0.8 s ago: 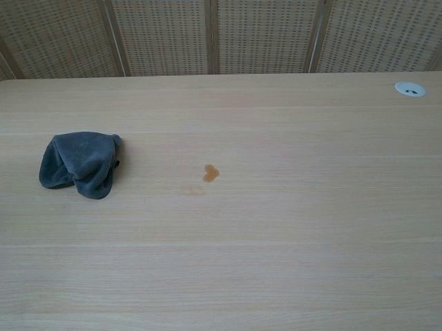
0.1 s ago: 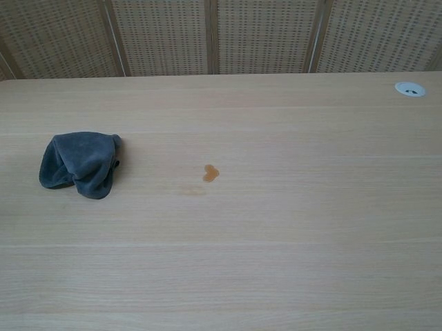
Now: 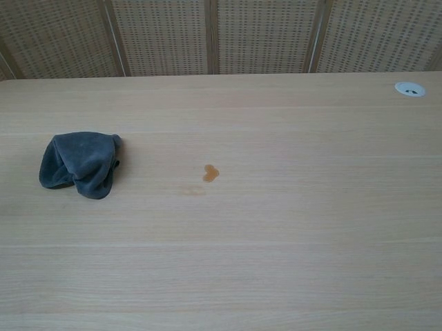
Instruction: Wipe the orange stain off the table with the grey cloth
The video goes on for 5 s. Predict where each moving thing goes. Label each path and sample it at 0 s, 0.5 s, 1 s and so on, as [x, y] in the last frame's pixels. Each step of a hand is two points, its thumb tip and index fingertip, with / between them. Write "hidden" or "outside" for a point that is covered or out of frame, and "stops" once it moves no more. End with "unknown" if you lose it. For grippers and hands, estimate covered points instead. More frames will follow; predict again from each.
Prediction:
grey cloth: [81, 163] [81, 163] [77, 167] [76, 166] [103, 126] [164, 78] [220, 93] [242, 134] [238, 161] [220, 163] [184, 166]
five-fingered robot hand: outside [32, 160]/[55, 96] [56, 170]/[77, 123] [77, 172]/[95, 138] [99, 128]/[115, 92] [151, 78]/[169, 37] [208, 92]/[233, 54] [233, 132]/[259, 103] [229, 167]/[255, 141] [207, 173]/[229, 150] [166, 176]/[193, 152]

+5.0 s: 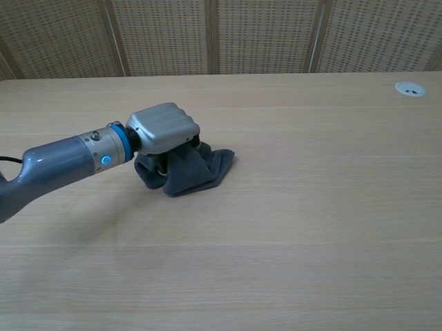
grey cloth: [184, 166] [190, 168] [231, 172] [248, 170] [253, 169] [208, 168] [153, 156] [152, 156] [179, 149] [114, 104] [40, 86]
five-fingered robot hand: [166, 176]/[193, 152] [179, 177]/[210, 154] [229, 182]/[255, 155] [244, 179]/[269, 149] [244, 177]/[267, 143] [183, 174]/[203, 141] [131, 165]/[150, 133] [134, 164]/[155, 133] [161, 152]/[183, 122] [92, 102]/[110, 66] [14, 84]/[21, 43]

